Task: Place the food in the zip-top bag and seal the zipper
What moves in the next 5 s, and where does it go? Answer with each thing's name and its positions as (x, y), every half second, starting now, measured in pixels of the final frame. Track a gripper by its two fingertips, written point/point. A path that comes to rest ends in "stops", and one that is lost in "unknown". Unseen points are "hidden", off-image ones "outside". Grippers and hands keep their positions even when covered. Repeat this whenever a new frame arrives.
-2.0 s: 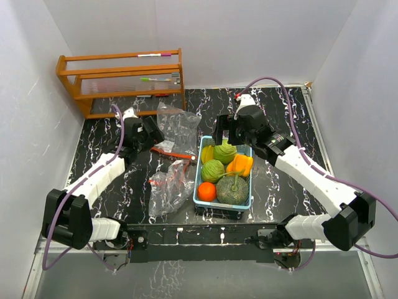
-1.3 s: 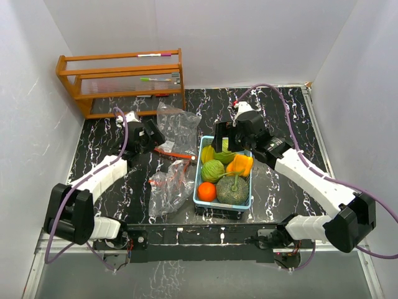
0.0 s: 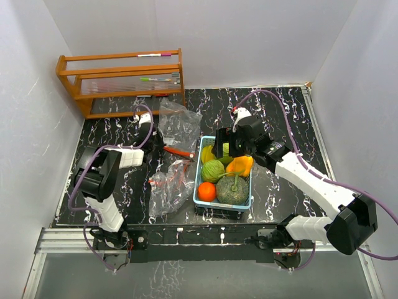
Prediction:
clear zip-top bag with orange zipper: (180, 128) (174, 118) (175, 125) (174, 127) (175, 128) (175, 129) (185, 120) (194, 112) (189, 119) (188, 121) (192, 112)
robot's left gripper: (161, 140)/(161, 140) (155, 116)/(156, 115) (156, 124)/(157, 124) (159, 124)/(160, 124) (161, 125)/(162, 125) (157, 128)/(167, 127) (150, 124)/(170, 122) (161, 123)/(176, 115) (170, 112)/(179, 104) (176, 115)/(180, 112) (176, 122)/(177, 121)
robot's right gripper: (212, 150)/(233, 147) (198, 156)/(217, 148) (183, 150)/(201, 137) (166, 144)/(180, 132) (164, 146)/(171, 140) (168, 141)/(170, 140) (180, 129)/(181, 128) (192, 114)/(193, 114) (189, 119)/(190, 119) (188, 122)/(189, 122) (199, 117)/(200, 117)

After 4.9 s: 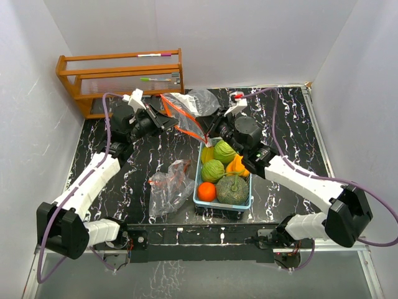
clear zip-top bag with orange zipper: (192, 112) (188, 113) (162, 127) (161, 128) (165, 128) (166, 130) (165, 131) (164, 134) (164, 136) (164, 136) (170, 136)
robot's left gripper: (177, 120)/(177, 120) (158, 122)/(159, 122) (152, 124)/(153, 124) (156, 123)/(157, 123) (159, 124)/(160, 124) (162, 125)/(162, 125) (163, 126)/(164, 125) (163, 128)/(164, 128) (163, 130)/(164, 130) (163, 129)/(164, 129) (155, 131)/(156, 131)
robot's right gripper: (197, 117)/(198, 117) (219, 117)/(221, 117) (191, 123)/(200, 120) (170, 140)/(181, 135) (161, 135)/(171, 131) (165, 129)/(173, 127) (173, 127)/(175, 127) (169, 129)/(179, 126) (164, 124)/(174, 121) (166, 121)/(176, 119) (191, 125)/(193, 125)

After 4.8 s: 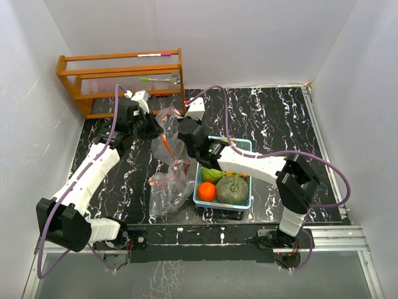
clear zip-top bag with orange zipper: (169, 136) (172, 136) (176, 137) (176, 141) (177, 142) stops
yellow bell pepper: (241, 166) (241, 166) (241, 166) (241, 166) (241, 166) (241, 166) (241, 166) (241, 166) (241, 166) (241, 166) (238, 155)
robot's left gripper: (162, 130)/(163, 130) (145, 127)/(146, 127) (158, 133)/(159, 133) (166, 137)/(167, 137) (167, 137)/(168, 137) (168, 140)/(169, 139) stops
robot's right gripper: (183, 121)/(185, 121) (200, 124)/(202, 124) (200, 127)/(202, 127) (189, 132)/(203, 127) (209, 147)/(231, 143) (227, 166)/(247, 165) (231, 165)/(252, 165) (234, 158)/(258, 161) (231, 157)/(253, 161) (233, 161)/(253, 163) (234, 156)/(250, 157)

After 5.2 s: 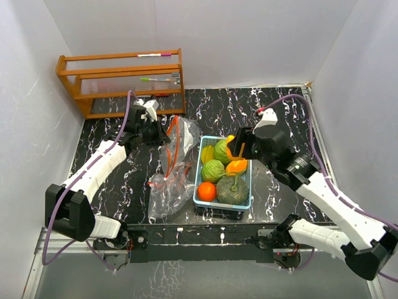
clear zip-top bag with orange zipper: (179, 143) (178, 143) (178, 142) (179, 142) (177, 143) (176, 142) (174, 144) (172, 146) stops
yellow bell pepper: (236, 148) (186, 150) (179, 132) (186, 132) (202, 132) (185, 142) (168, 147) stops
robot's left gripper: (169, 141)/(170, 141) (172, 139)/(173, 139) (175, 136)/(176, 136) (178, 133)/(179, 133) (179, 133)/(180, 133) (180, 132)/(181, 132) (177, 136)/(178, 136) (172, 138)/(173, 138) (173, 141)/(174, 140) stops
robot's right gripper: (230, 144)/(245, 144) (181, 146)/(191, 142) (173, 127)/(182, 125) (181, 129)/(193, 129) (197, 129)/(211, 130) (182, 139)/(197, 136) (183, 137)/(206, 132) (197, 145)/(220, 140) (206, 177)/(231, 171) (221, 183)/(244, 182) (232, 187)/(254, 188)

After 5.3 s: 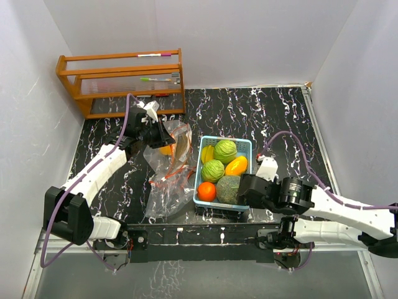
clear zip-top bag with orange zipper: (170, 148) (170, 148) (169, 149) (169, 149) (169, 149) (171, 149) (173, 150) (174, 151) (174, 151) (178, 148) (182, 145)
netted green melon with stem: (232, 190) (232, 190) (235, 186) (223, 168) (206, 144) (191, 137) (187, 146) (194, 150) (196, 149) (196, 148) (193, 146)
yellow-orange mango: (236, 167) (236, 167) (236, 170) (236, 175) stops
robot's left gripper: (174, 141)/(175, 141) (174, 142)/(175, 142) (175, 143)/(175, 142) (175, 142)/(175, 142) (175, 141)/(176, 141) (177, 134)/(177, 134) (179, 138)/(179, 138) (181, 139)/(182, 138) (184, 141)/(184, 141) (185, 136)/(186, 136) (186, 133)/(186, 133)
robot's right gripper: (238, 197)/(255, 199) (234, 185)/(246, 188) (243, 182)/(245, 182) (233, 148)/(236, 148) (199, 129)/(202, 129) (194, 118)/(196, 117) (186, 120)/(187, 119) (196, 125)/(197, 125) (197, 122)/(199, 122) (182, 129)/(185, 129) (175, 128)/(193, 127)

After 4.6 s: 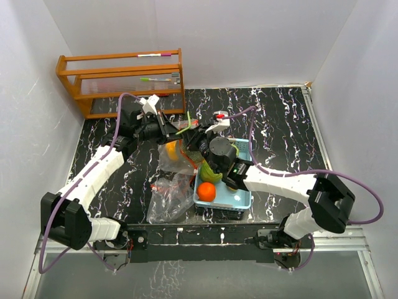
clear zip-top bag with orange zipper: (178, 148) (182, 144) (186, 140) (184, 140) (181, 141) (181, 145) (180, 138) (180, 131) (180, 138) (174, 131) (176, 144)
yellow bell pepper: (173, 150) (175, 145) (176, 141) hidden hidden hidden hidden hidden (182, 134) (168, 125) (169, 138)
netted green melon with stem: (196, 148) (192, 145) (189, 142) (185, 144) (182, 147) (181, 149) (180, 143) (180, 138) (178, 147) (168, 141) (171, 155)
robot's left gripper: (185, 135)/(186, 135) (185, 133)/(186, 133) (184, 123)/(184, 123) (183, 124)/(183, 124) (165, 125)/(166, 125) (155, 120)/(156, 120) (167, 130)/(168, 130) (167, 117)/(168, 117) (168, 114)/(169, 114) (163, 120)/(164, 120) (166, 131)/(167, 131)
robot's right gripper: (181, 129)/(184, 129) (176, 128)/(195, 127) (201, 137)/(221, 140) (206, 143)/(221, 146) (202, 136)/(203, 136) (187, 129)/(188, 128) (188, 134)/(190, 134) (197, 127)/(199, 127) (194, 130)/(196, 129) (198, 135)/(200, 135) (194, 138)/(203, 136)

